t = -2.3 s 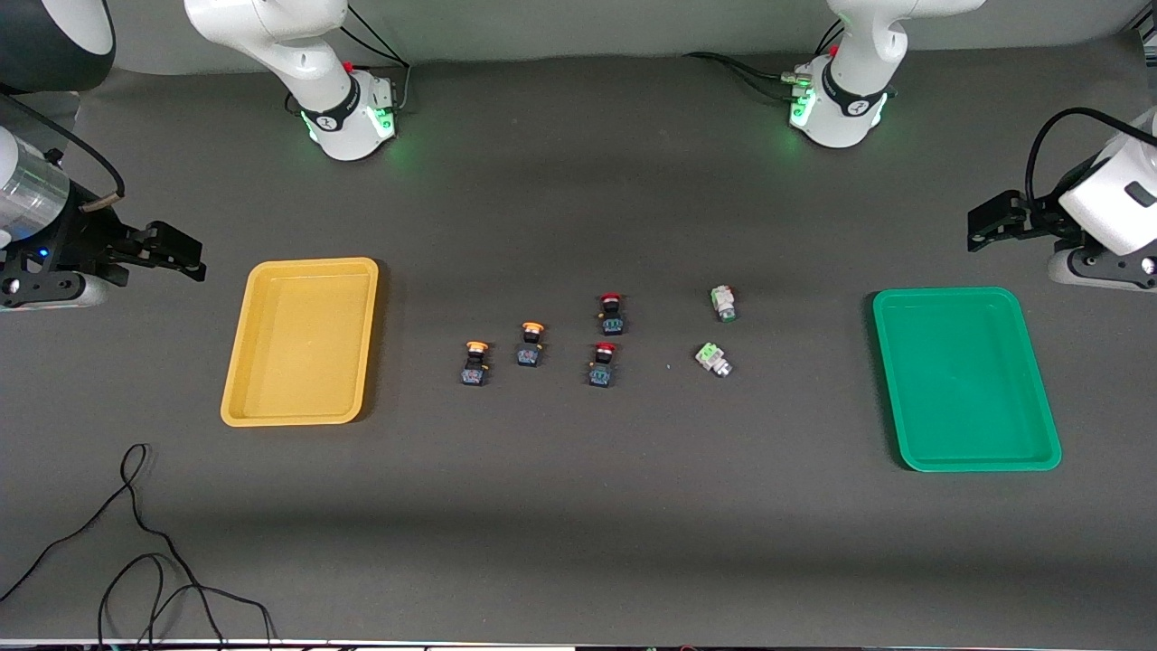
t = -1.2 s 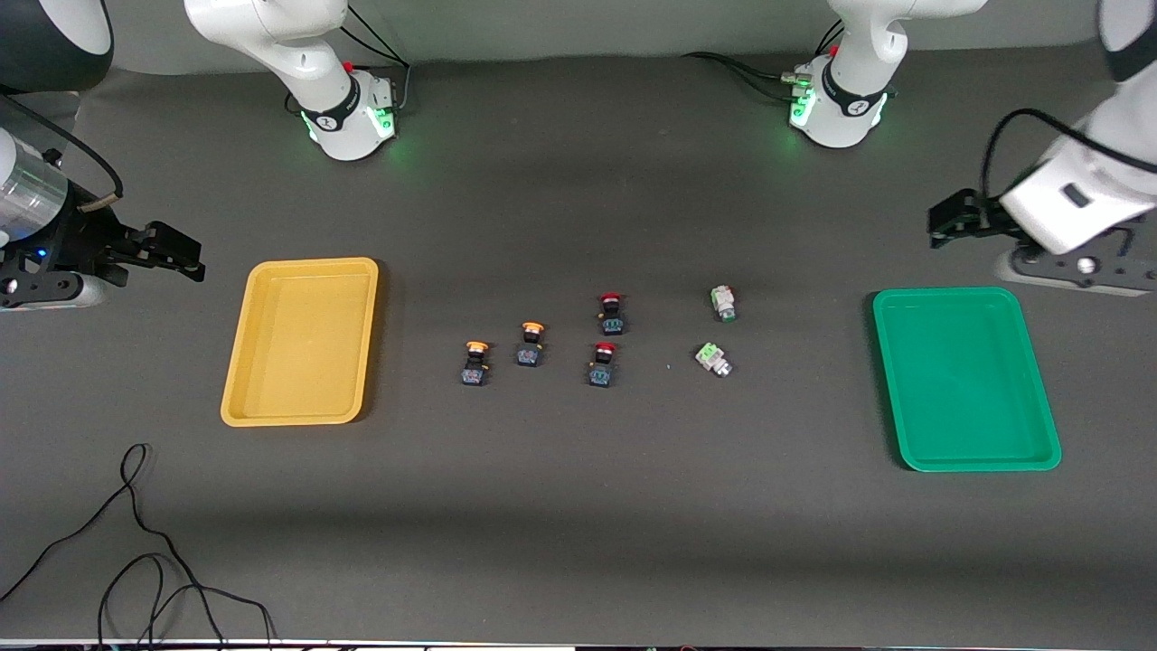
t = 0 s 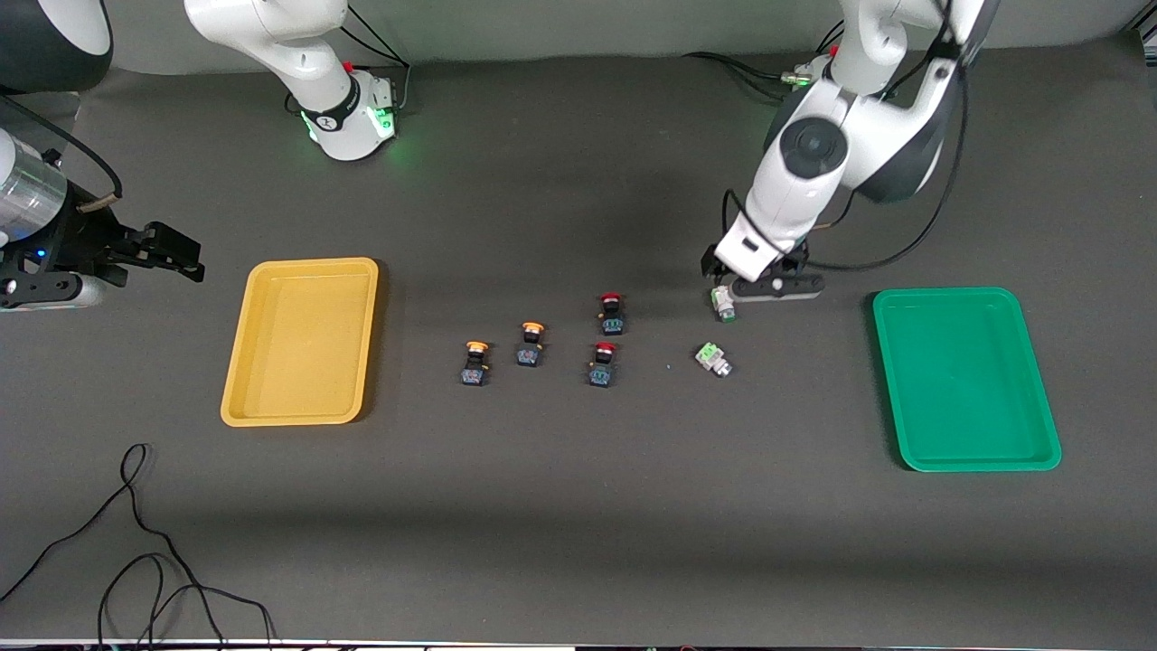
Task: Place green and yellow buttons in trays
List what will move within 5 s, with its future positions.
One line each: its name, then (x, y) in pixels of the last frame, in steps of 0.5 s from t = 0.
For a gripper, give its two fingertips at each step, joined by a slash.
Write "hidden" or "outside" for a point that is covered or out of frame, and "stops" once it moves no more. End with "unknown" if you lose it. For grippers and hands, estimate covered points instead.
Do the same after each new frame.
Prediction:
green button: (723, 302) hidden hidden hidden (868, 278) (1005, 307) (961, 347) (929, 374) stops
yellow button: (474, 363) (474, 363) (474, 363) (474, 363) (474, 363) (474, 363) (474, 363) (472, 363) (420, 351) (331, 338) (295, 348)
robot's left gripper: (718, 279)/(771, 276) (703, 306)/(749, 302) (712, 311)/(733, 307) (719, 314)/(735, 310) (850, 291)/(871, 287) (1001, 319)/(1023, 317) (939, 374)/(957, 375) (922, 384)/(952, 384) (988, 363)/(1049, 363) (868, 363)/(930, 360) (739, 355)/(787, 327)
robot's right gripper: (129, 280)/(200, 276) (132, 280)/(203, 276) (210, 274)/(277, 273) (364, 308)/(425, 313) (409, 352)/(461, 359) (432, 369)/(478, 377) (450, 374)/(493, 381) (464, 376)/(484, 380) (431, 366)/(452, 370) (296, 350)/(319, 351) (287, 362)/(308, 362)

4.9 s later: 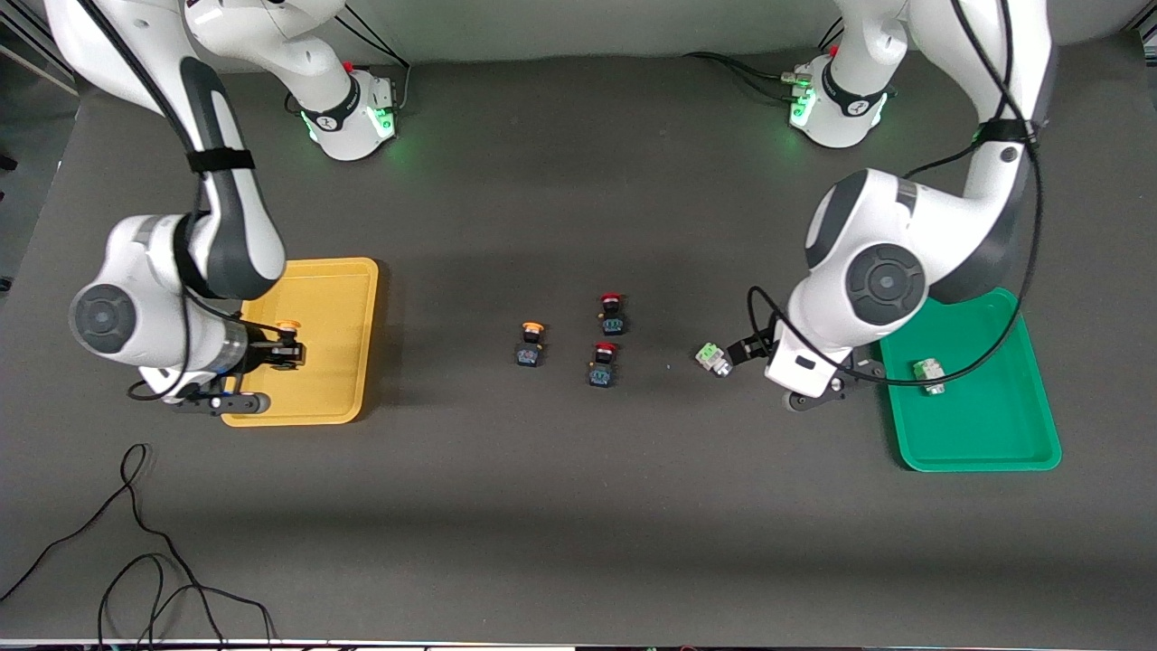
green button: (714, 358) (714, 358) (714, 358) (713, 359) (726, 361) (869, 352) (1011, 344) (1047, 362) (991, 374) stops
yellow button: (286, 345) (319, 353) (336, 356) stops
yellow button: (530, 344) (530, 344) (530, 344) (530, 344) (530, 344) (530, 344) (530, 344) (534, 344) (538, 345) (525, 339) (413, 313)
robot's left gripper: (745, 353)/(798, 332) (726, 366)/(766, 332) (701, 373)/(735, 342) (706, 371)/(731, 348) (711, 371)/(725, 358) (802, 364)/(824, 352) (1004, 350)/(1030, 346) (1033, 369)/(1059, 369) (982, 378)/(1004, 378) (1000, 382)/(1054, 383) (1104, 346)/outside
robot's right gripper: (277, 359)/(299, 359) (311, 362)/(331, 362) (315, 362)/(345, 362) (300, 353)/(348, 355) (371, 340)/(422, 347) (455, 342)/(505, 348) (490, 352)/(537, 355) (502, 358)/(547, 362) (519, 364)/(539, 366) (512, 361)/(532, 364) (396, 331)/(419, 335)

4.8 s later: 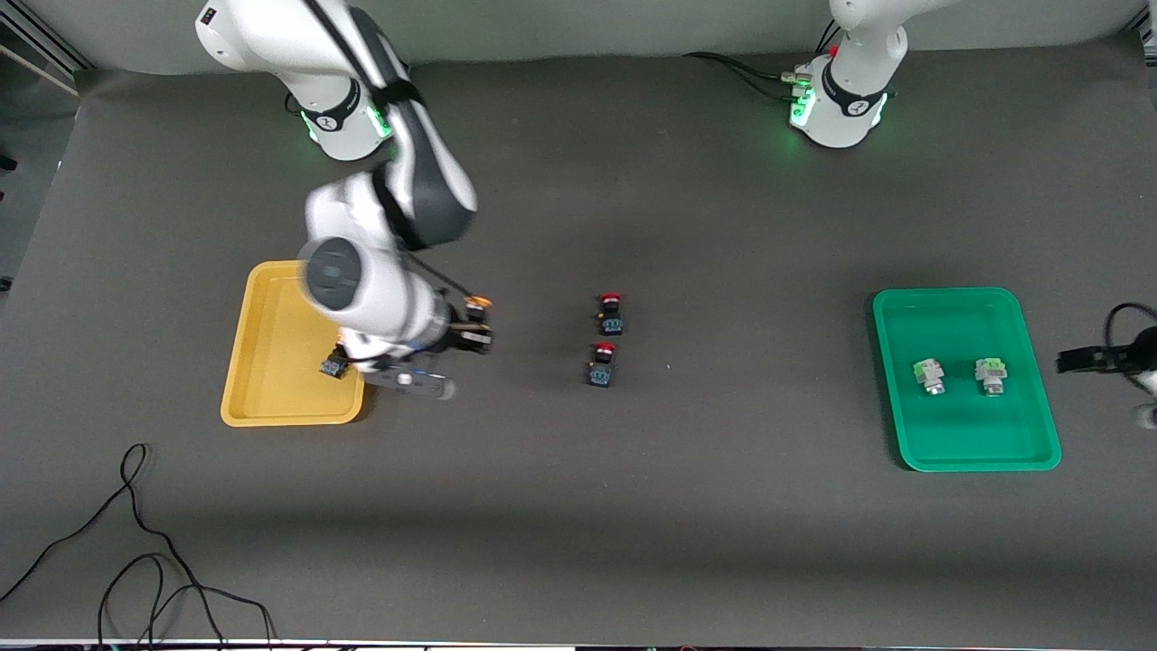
yellow button: (475, 322) (315, 299) (248, 311) (260, 319) (274, 326) (288, 332) stops
robot's left gripper: (1066, 365)/(1133, 365) (1113, 301)/outside (1025, 273)/(1107, 278) (979, 265)/(1060, 270) (976, 259)/(1056, 264) stops
robot's right gripper: (456, 343)/(478, 348) (307, 321)/(331, 323) (244, 332)/(267, 330) (259, 337)/(280, 336) (270, 340)/(290, 338) (288, 348)/(306, 345) (280, 353)/(315, 346) (202, 354)/(248, 340) (130, 323)/(186, 309) (92, 287)/(159, 284) (97, 288)/(164, 285)

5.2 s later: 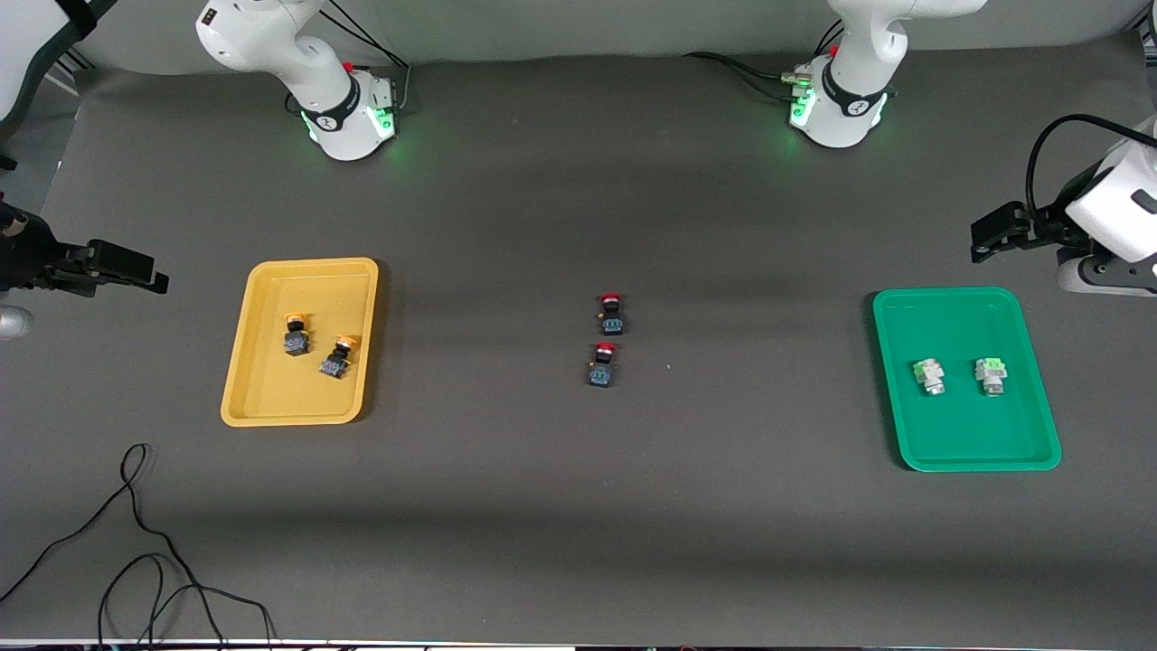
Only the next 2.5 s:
robot's right gripper: (98, 288)/(164, 286) (96, 302)/(162, 300) (74, 288)/(144, 279) (87, 281)/(158, 273) (107, 270)/(178, 261) (120, 277)/(191, 267)

